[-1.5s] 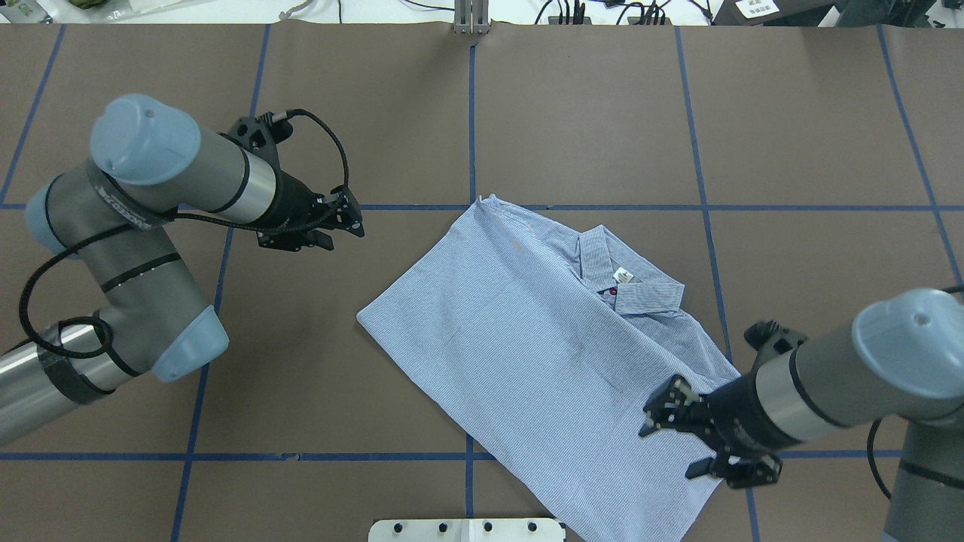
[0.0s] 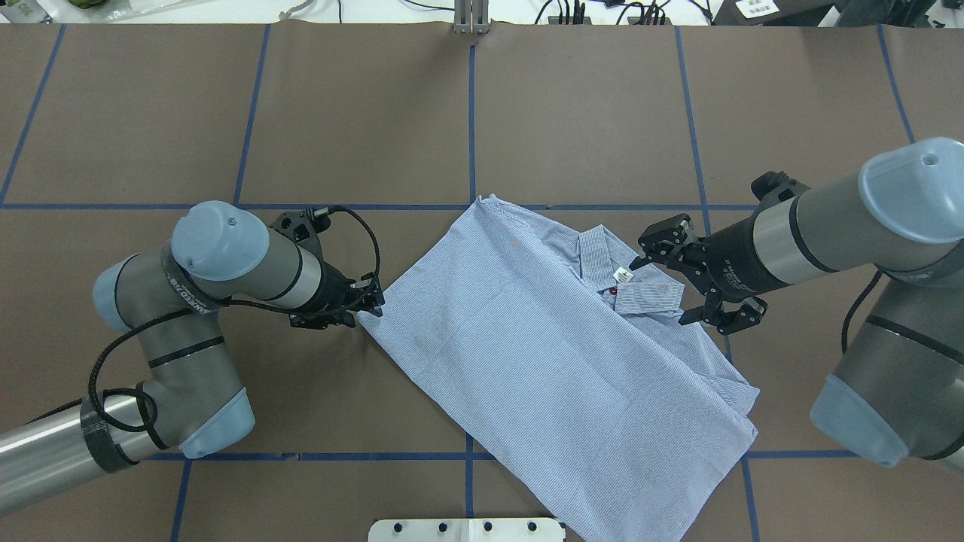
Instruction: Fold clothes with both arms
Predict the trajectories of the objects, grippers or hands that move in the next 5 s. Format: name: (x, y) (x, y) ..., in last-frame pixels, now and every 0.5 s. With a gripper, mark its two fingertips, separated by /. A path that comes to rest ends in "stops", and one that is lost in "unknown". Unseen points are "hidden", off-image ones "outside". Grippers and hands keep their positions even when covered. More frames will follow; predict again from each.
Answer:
light blue shirt: (560, 369) (546, 359) (532, 350) (496, 318) (450, 275) stops
robot's left gripper: (354, 321)/(378, 311) (358, 324)/(375, 317) (353, 284)/(354, 284) (322, 173)/(322, 173) (325, 111)/(327, 110) (309, 105)/(329, 99) (259, 121)/(280, 115) (252, 125)/(272, 118) stops
robot's right gripper: (635, 267)/(680, 317) (636, 268)/(681, 317) (638, 265)/(683, 314) (645, 253)/(689, 302) (629, 224)/(670, 274) (577, 224)/(619, 271) (508, 266)/(552, 307) (492, 319)/(537, 353) (505, 339)/(547, 371) (519, 351)/(533, 361) (536, 356)/(537, 356)

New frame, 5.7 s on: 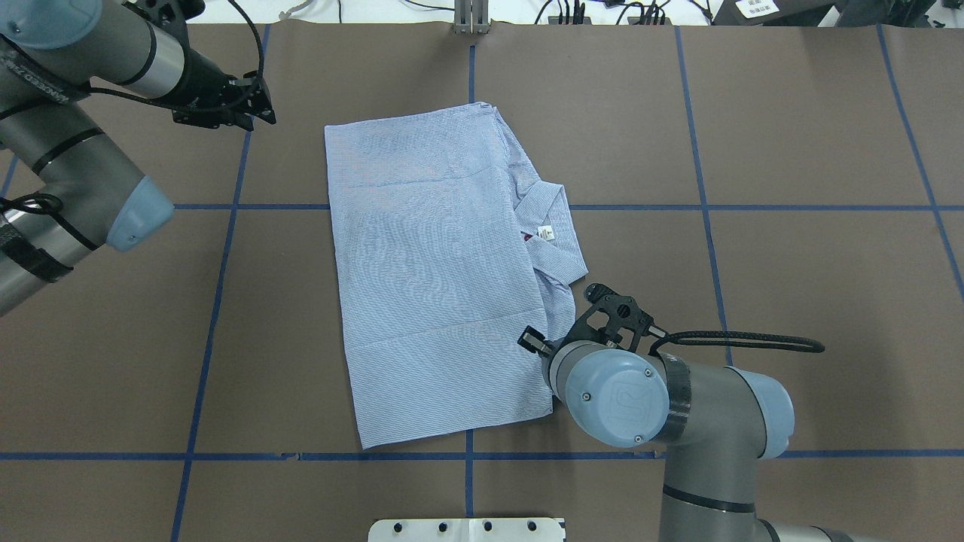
light blue shirt: (449, 277) (449, 277) (449, 277) (449, 277) (449, 277) (449, 277) (449, 277) (451, 282) (456, 291) (459, 299) (461, 304)
robot's left gripper: (253, 126)/(273, 119) (252, 125)/(273, 119) (253, 126)/(274, 119) (253, 125)/(274, 118) (252, 125)/(273, 119) (251, 126)/(272, 119) (249, 126)/(271, 119) (256, 136)/(280, 128) (300, 277)/(327, 259) (336, 420)/(361, 396) (337, 483)/(361, 458)
robot's right gripper: (550, 352)/(560, 358) (543, 351)/(570, 369) (540, 351)/(565, 373) (539, 361)/(567, 386) (536, 369)/(569, 400) (537, 373)/(566, 399) (549, 385)/(550, 386) (548, 384)/(549, 386) (549, 411)/(551, 412) (553, 425)/(554, 427) (553, 430)/(554, 431)

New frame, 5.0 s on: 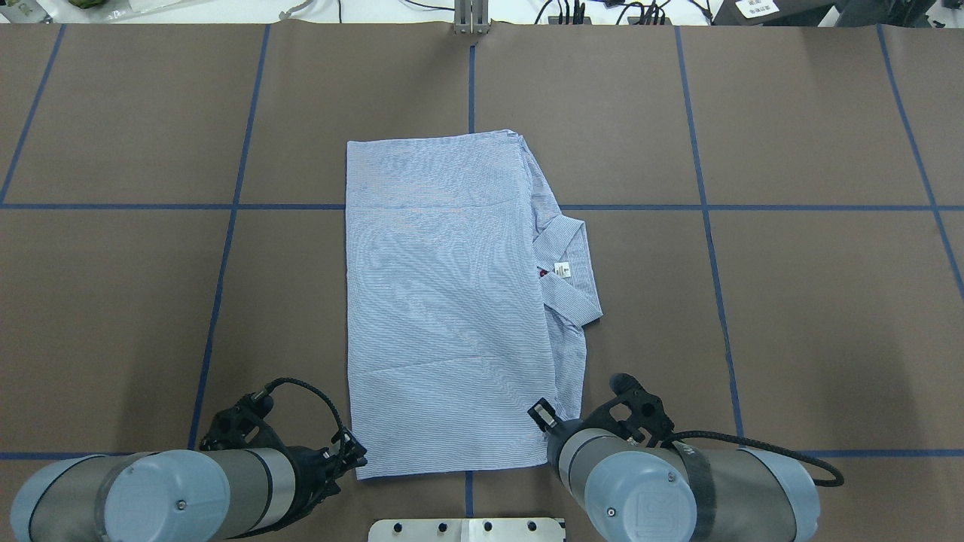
light blue shirt: (461, 304) (461, 305) (461, 306) (461, 305) (462, 297) (461, 266) (460, 235) (459, 217) (456, 198) (455, 184) (456, 174)
robot's left gripper: (336, 481)/(361, 455) (339, 491)/(363, 466) (353, 488)/(373, 468) (365, 471)/(365, 471) (371, 446)/(371, 446) (363, 336)/(363, 335) (347, 248)/(347, 248) (343, 179)/(343, 179) (344, 139)/(344, 138) (360, 116)/(361, 116) (351, 91)/(352, 90)
robot's right gripper: (553, 429)/(554, 431) (551, 431)/(552, 433) (552, 431)/(553, 432) (552, 431)/(553, 432) (550, 418)/(552, 419) (554, 338)/(555, 340) (544, 234)/(545, 236) (522, 160)/(523, 161) (503, 119)/(504, 121) (503, 103)/(504, 105) (510, 97)/(512, 102)

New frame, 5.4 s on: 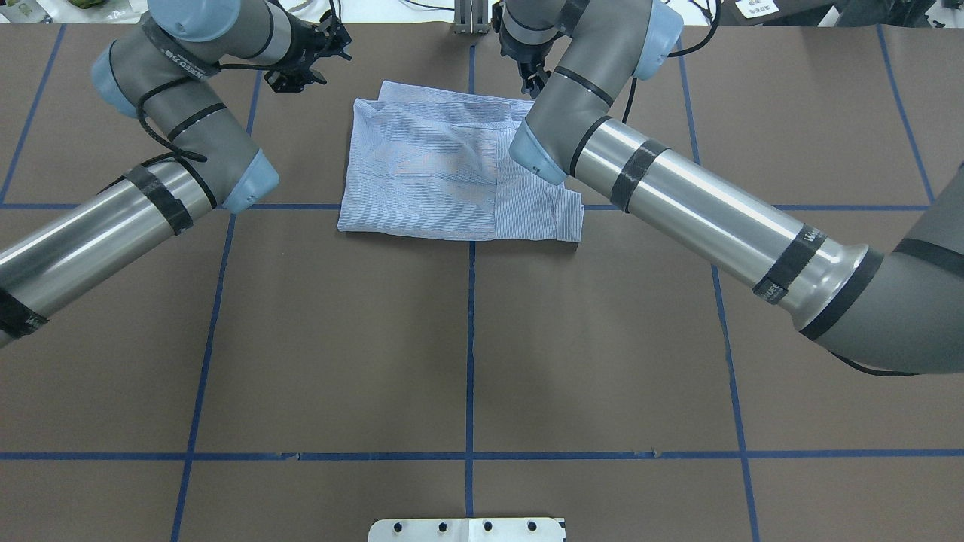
robot's left gripper: (323, 78)/(346, 57) (280, 91)/(307, 76) (150, 85)/(179, 86) outside/(19, 77) outside outside outside outside outside stops
robot's right gripper: (510, 56)/(529, 89) (563, 58)/(600, 98) (713, 85)/(765, 108) (891, 120)/(949, 125) outside outside outside stops

